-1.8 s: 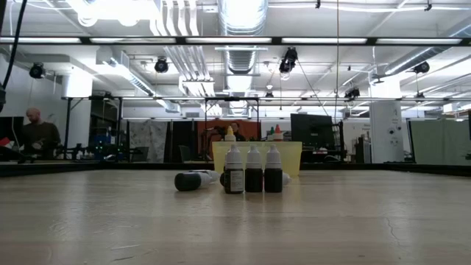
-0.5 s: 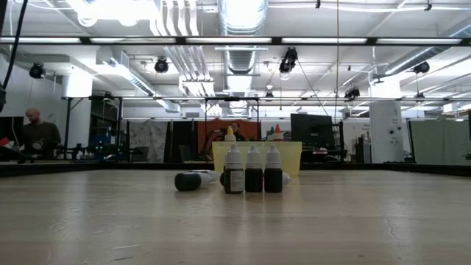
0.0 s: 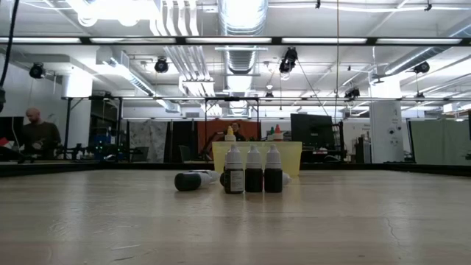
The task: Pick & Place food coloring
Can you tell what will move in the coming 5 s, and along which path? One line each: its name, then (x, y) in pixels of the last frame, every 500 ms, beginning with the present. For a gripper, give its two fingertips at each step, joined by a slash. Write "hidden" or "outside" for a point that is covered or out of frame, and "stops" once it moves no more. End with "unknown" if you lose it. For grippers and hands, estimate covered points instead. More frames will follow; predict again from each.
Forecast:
dark food coloring bottle: hidden (273, 7) (266, 67) (277, 102) (287, 133) (292, 141) (283, 140) (281, 147) (286, 158) (289, 160) (291, 163)
robot's right gripper: outside (274, 5)/(273, 7) (263, 69)/(263, 70) (275, 100)/(275, 101) (285, 129)/(285, 130) (289, 136)/(289, 136) (284, 131)/(284, 132) (283, 141)/(283, 141) (284, 151)/(284, 151) (290, 156)/(290, 157) (289, 157)/(290, 158)

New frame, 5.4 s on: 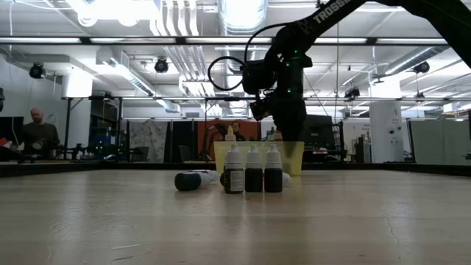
robot's left gripper: outside outside outside outside (238, 7)/outside (233, 2)/outside outside (195, 13)/outside (189, 12)/outside stops
robot's right gripper: (288, 157)/(289, 158) (288, 144)/(288, 146) (279, 83)/(280, 87) (295, 44)/(294, 49) (295, 78)/(292, 86) (275, 96)/(270, 104) (264, 119)/(260, 125) (264, 137)/(258, 141) (255, 146)/(250, 150) (257, 154)/(251, 156) (259, 167)/(253, 169)

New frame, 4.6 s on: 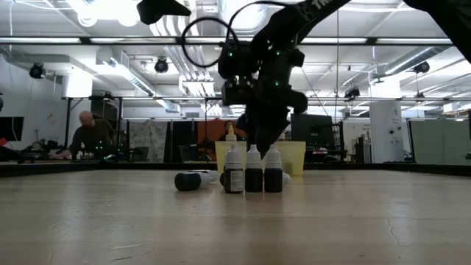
dark food coloring bottle: hidden hidden hidden (259, 161) (258, 158) (258, 112) (270, 102) (280, 128) (280, 139) (280, 144) (281, 151)
robot's right gripper: (258, 161)/(251, 163) (259, 167)/(254, 168) (259, 163)/(254, 164) (256, 161)/(252, 163) (254, 161)/(252, 162) (257, 99)/(257, 100) (271, 103)/(271, 104) (278, 128)/(279, 128) (278, 137)/(279, 138) (278, 142)/(279, 142) (280, 148)/(281, 149)

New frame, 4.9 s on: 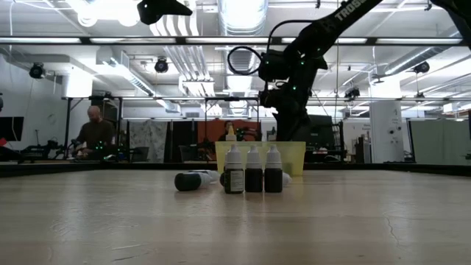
dark food coloring bottle: (280, 150) (284, 153) (289, 160) (293, 163) (297, 163) (300, 165) stops
robot's left gripper: (191, 12)/outside (191, 12)/outside (191, 12)/outside (191, 12)/outside (191, 12)/outside (191, 12)/outside (191, 12)/outside (199, 17)/outside (215, 44)/(213, 29) (225, 96)/(222, 88) (233, 130)/(229, 124)
robot's right gripper: (278, 147)/(279, 147) (282, 151)/(284, 152) (283, 158)/(284, 158) (283, 159)/(285, 160) (283, 158)/(287, 159) (276, 130)/(280, 132) (281, 74)/(281, 80) (290, 75)/(288, 82) (298, 18)/(296, 28) outside outside

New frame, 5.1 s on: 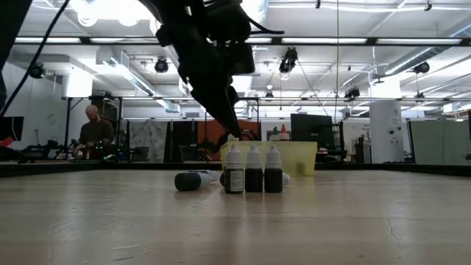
dark food coloring bottle: hidden hidden hidden hidden hidden hidden (242, 119) (237, 120) (235, 130) (233, 139) hidden
robot's left gripper: (236, 134)/(232, 129) (231, 151)/(227, 148) (232, 162)/(229, 161) (231, 163)/(229, 161) (230, 163)/(229, 162) (241, 148)/(241, 147) (250, 107)/(250, 106) (234, 119)/(235, 119) (234, 129)/(235, 128) (233, 136)/(234, 136) (234, 144)/(235, 144)

